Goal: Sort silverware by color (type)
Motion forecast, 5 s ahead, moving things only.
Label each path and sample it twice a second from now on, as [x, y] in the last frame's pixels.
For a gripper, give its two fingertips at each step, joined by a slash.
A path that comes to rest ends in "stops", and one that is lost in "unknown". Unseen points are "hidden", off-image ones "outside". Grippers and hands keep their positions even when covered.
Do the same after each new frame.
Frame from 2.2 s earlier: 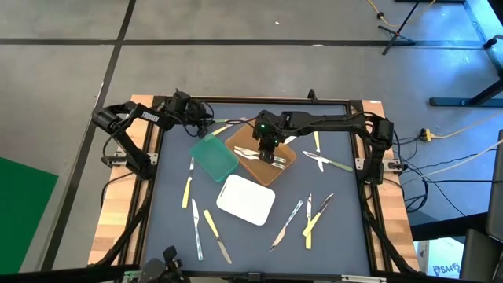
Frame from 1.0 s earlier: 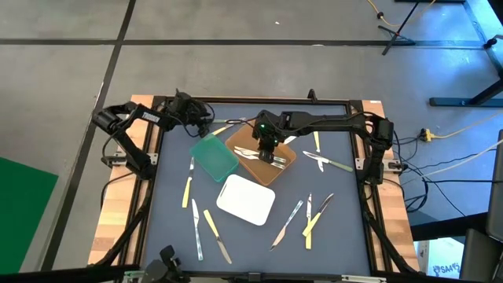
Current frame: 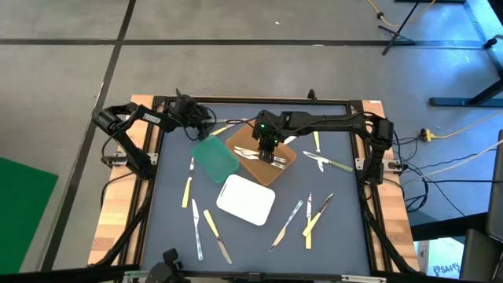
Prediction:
green-handled knife: [225, 121] [225, 121] [226, 116] [225, 116] [223, 115] [222, 115] [222, 114] [222, 114] [222, 114] [223, 111] [227, 107]
robot's left gripper: [212, 120]/[214, 125] [212, 120]/[214, 125] [212, 121]/[213, 124] [212, 121]/[213, 124] [212, 119]/[213, 120] [212, 119]/[213, 121] [211, 119]/[212, 121] [211, 119]/[212, 120] [211, 119]/[212, 119] [214, 119]/[214, 120] [216, 111]/[217, 111]

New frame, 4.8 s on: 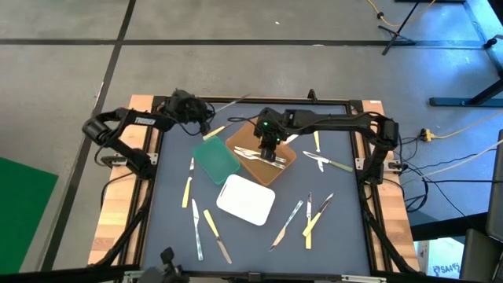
green-handled knife: [225, 107] [231, 107] [228, 133] [219, 153] [220, 165] [225, 178] [233, 189] [238, 194] [241, 197] [241, 197] [244, 202]
robot's left gripper: [215, 113]/[215, 114] [218, 115]/[218, 116] [213, 137]/[213, 138] [201, 158]/[201, 159] [202, 161]/[202, 162] [204, 176]/[203, 177] [211, 189]/[211, 190] [221, 192]/[221, 193] [226, 196]/[226, 197] stops
robot's right gripper: [259, 147]/[260, 143] [263, 140]/[264, 136] [272, 140]/[273, 135] [272, 140]/[273, 135] [272, 140]/[273, 135] [272, 140]/[273, 135] [272, 140]/[273, 135] [278, 143]/[279, 138] [290, 137]/[291, 132] [303, 132]/[305, 127] [307, 131]/[308, 126]

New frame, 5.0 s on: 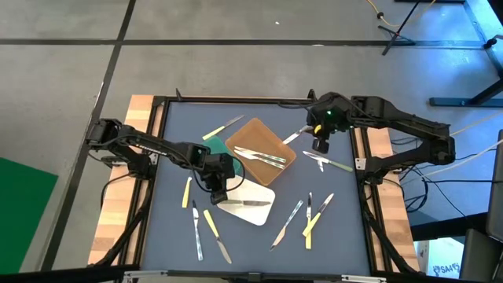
robot's left gripper: [226, 195]/[227, 199] [227, 194]/[229, 198] [235, 187]/[236, 192] [243, 172]/[243, 177] [244, 168]/[244, 173] stops
robot's right gripper: [307, 131]/[308, 126] [309, 130]/[311, 125] [312, 133]/[313, 127] [320, 138]/[322, 133] [324, 149]/[326, 144] [315, 137]/[318, 133] [320, 125]/[324, 123] [314, 127]/[318, 125] [312, 131]/[316, 129] stops

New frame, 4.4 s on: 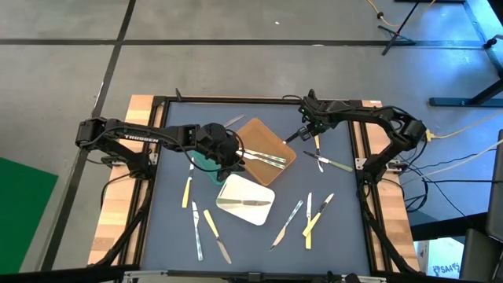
yellow-handled knife: [318, 150] [318, 150] [318, 150] [318, 150] [318, 150] [318, 150] [319, 150] [321, 149] [320, 146] [311, 135] [302, 124]
robot's right gripper: [313, 130]/[317, 128] [312, 132]/[317, 130] [314, 133]/[318, 131] [314, 133]/[319, 132] [314, 134]/[318, 133] [314, 134]/[318, 133] [314, 137]/[318, 136] [315, 137]/[317, 136] [315, 137]/[317, 137] [315, 129]/[316, 128] [306, 116]/[308, 115]

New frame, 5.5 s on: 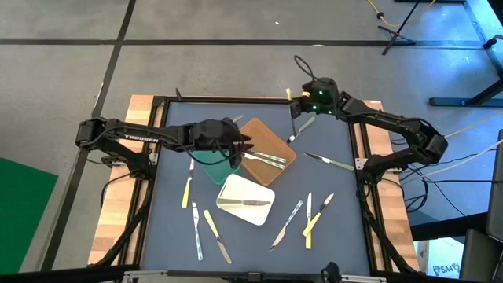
yellow-handled knife: [292, 113] [279, 105] [266, 112] [263, 112] [260, 116] [258, 118] [256, 119] [254, 119] [249, 117] [228, 114] [214, 127]
robot's left gripper: [252, 139]/[254, 145] [255, 125]/[257, 130] [255, 116]/[258, 122] [255, 113]/[258, 118] [257, 112]/[260, 117] [258, 113]/[261, 119] [258, 114]/[260, 117] [259, 115]/[260, 117] [257, 115]/[257, 116] [234, 108]/[235, 110] [217, 125]/[219, 126]
robot's right gripper: [289, 100]/[290, 100] [277, 96]/[278, 95] [266, 104]/[266, 102] [264, 103]/[265, 102] [259, 107]/[260, 105] [256, 112]/[257, 111] [256, 113]/[257, 111] [256, 113]/[258, 110] [258, 111]/[262, 105] [277, 110]/[282, 103] [279, 110]/[284, 103]

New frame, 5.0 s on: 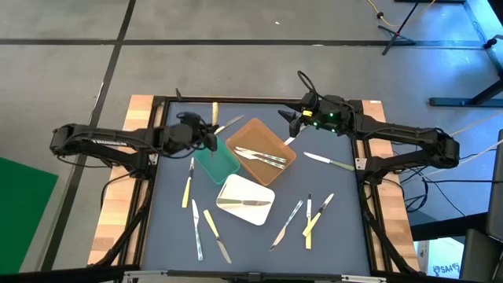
yellow-handled knife: [214, 127] [212, 139] [212, 146] [215, 151] [215, 152] [217, 154] [219, 158] stops
robot's left gripper: [217, 125]/[219, 126] [215, 139]/[216, 139] [213, 141]/[215, 141] [218, 146]/[219, 146] [218, 147]/[220, 147] [218, 147]/[220, 147] [217, 148]/[221, 148] [217, 143]/[221, 144] [211, 127]/[215, 128] [208, 105]/[212, 108] [209, 103]/[212, 107]

